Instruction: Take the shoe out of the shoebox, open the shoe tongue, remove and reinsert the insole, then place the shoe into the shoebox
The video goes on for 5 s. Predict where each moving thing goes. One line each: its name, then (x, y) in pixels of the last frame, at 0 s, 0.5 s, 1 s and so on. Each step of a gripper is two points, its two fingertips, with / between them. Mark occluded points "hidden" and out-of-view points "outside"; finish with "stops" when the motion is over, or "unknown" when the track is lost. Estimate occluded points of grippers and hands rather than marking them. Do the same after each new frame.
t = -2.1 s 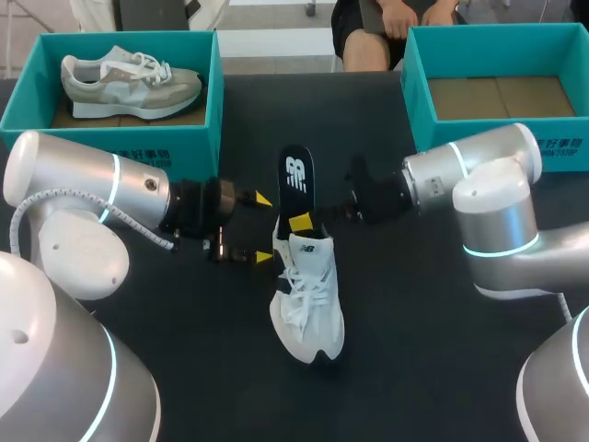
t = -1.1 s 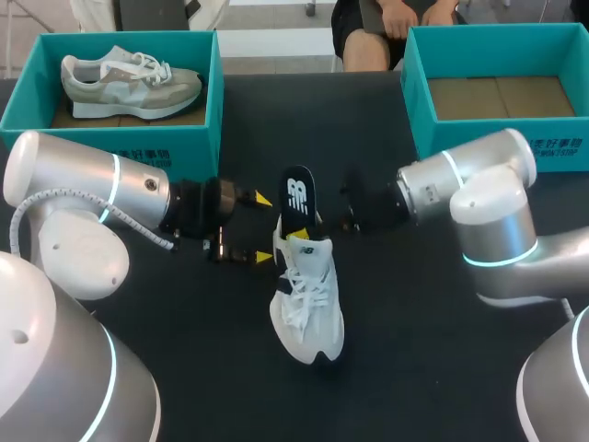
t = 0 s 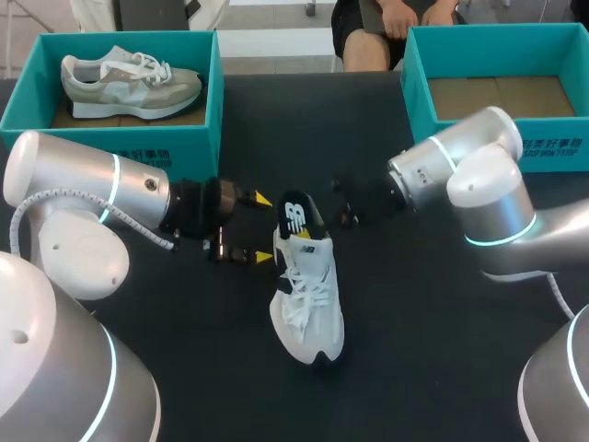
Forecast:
black insole: (300, 261) (300, 263) (301, 270) (303, 273) stops
robot's left gripper: (268, 214)/(269, 258) (268, 214)/(269, 258) (268, 214)/(269, 258) (268, 214)/(269, 258) (268, 214)/(269, 258) (268, 214)/(269, 258) (268, 214)/(270, 258) (241, 196)/(240, 243) (205, 162)/(204, 209) (183, 151)/(185, 198) (183, 151)/(185, 198)
robot's right gripper: (291, 251)/(291, 251) (291, 228)/(292, 227) (291, 245)/(291, 245) (291, 242)/(293, 242) (286, 226)/(289, 223) (284, 187)/(287, 183) (298, 185)/(301, 184) (301, 193)/(301, 193) (307, 207)/(307, 207) (299, 216)/(299, 216) (300, 222)/(300, 222)

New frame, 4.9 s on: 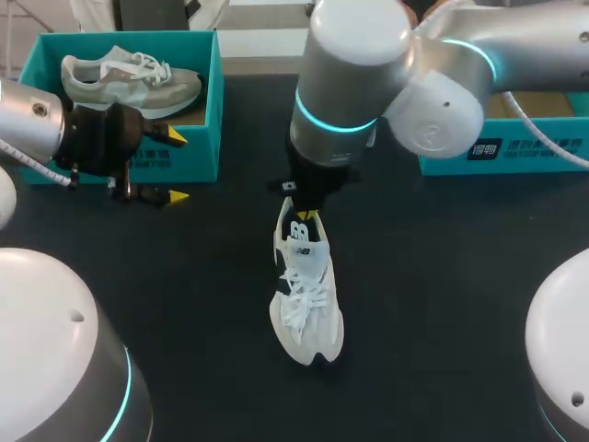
robot's right gripper: (302, 219)/(302, 219) (290, 242)/(290, 242) (305, 246)/(305, 246) (303, 238)/(303, 238) (298, 243)/(298, 243) (298, 248)/(298, 248) (301, 257)/(310, 256) (274, 253)/(319, 249) (277, 258)/(326, 252) (276, 250)/(327, 243) (268, 260)/(322, 256)

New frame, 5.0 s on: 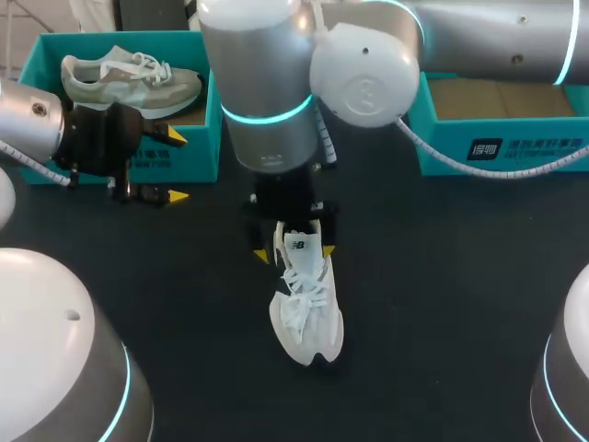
robot's right gripper: (268, 260)/(322, 256) (301, 275)/(315, 274) (303, 259)/(315, 258) (306, 253)/(318, 251) (296, 269)/(310, 268) (303, 249)/(320, 245) (287, 235)/(324, 205) (293, 219)/(313, 178) (303, 224)/(304, 183) (303, 231)/(305, 196) (302, 220)/(303, 212)

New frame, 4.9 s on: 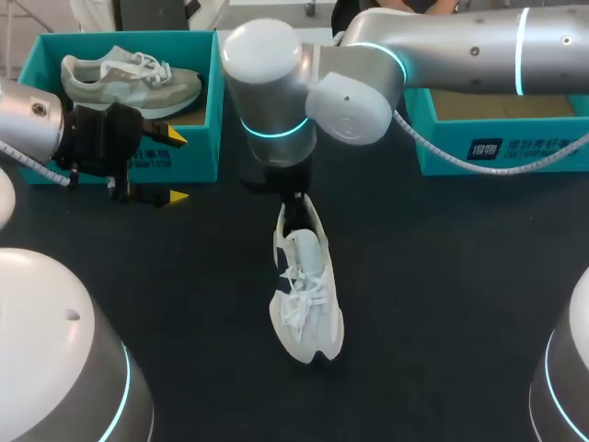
white sneaker: (306, 281) (314, 265) (344, 203) (348, 188) (362, 169) (422, 125) (459, 94) (460, 90) (498, 75) (557, 62) (576, 59)
black insole: (303, 273) (312, 257) (341, 194) (346, 180) (359, 161) (419, 117) (457, 86) (458, 83) (485, 71) hidden hidden
robot's right gripper: (301, 223)/(303, 210) (314, 202)/(315, 196) (341, 133)/(341, 126) (349, 110)/(350, 102) (350, 108)/(350, 101) (409, 66)/(409, 58) (448, 41)/(448, 34) (446, 41)/(446, 34) (494, 30)/(495, 24) (567, 22)/(567, 17) outside

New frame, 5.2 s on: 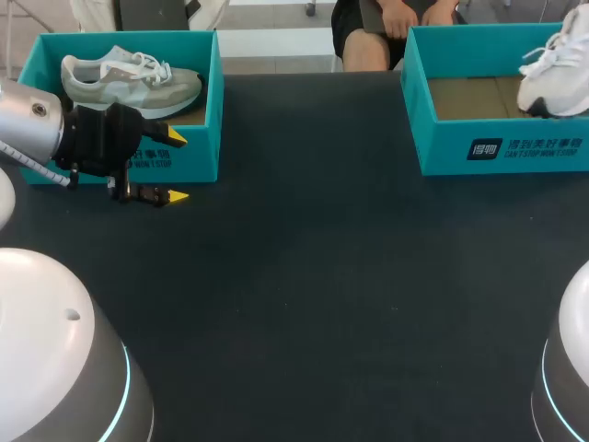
white sneaker: (574, 60) (550, 63) (537, 45) (533, 40) (532, 53) (530, 63) (527, 74) (526, 87) (522, 93) (520, 100) (518, 108)
robot's right gripper: outside outside outside outside outside outside outside outside outside outside (587, 119)/outside

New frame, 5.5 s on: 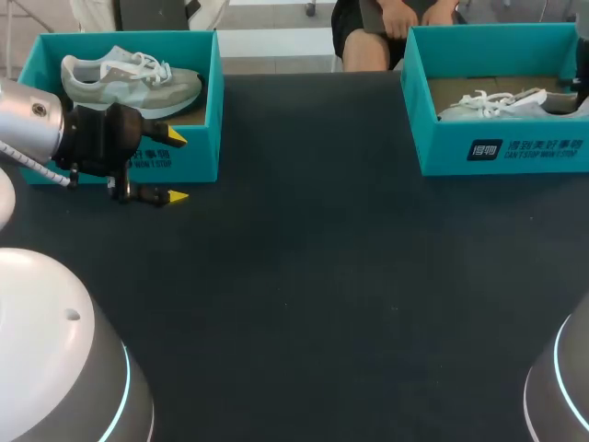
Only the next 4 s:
robot's left gripper: (183, 151)/(185, 198) (183, 151)/(185, 198) (183, 151)/(185, 198) (183, 151)/(185, 199) (183, 151)/(185, 198) (183, 151)/(185, 198) (183, 151)/(185, 198) (142, 110)/(152, 157) (110, 73)/(110, 122)
robot's right gripper: (585, 130)/outside (578, 139)/(586, 139) (571, 142)/outside (566, 127)/outside (570, 105)/outside (565, 99)/outside stops

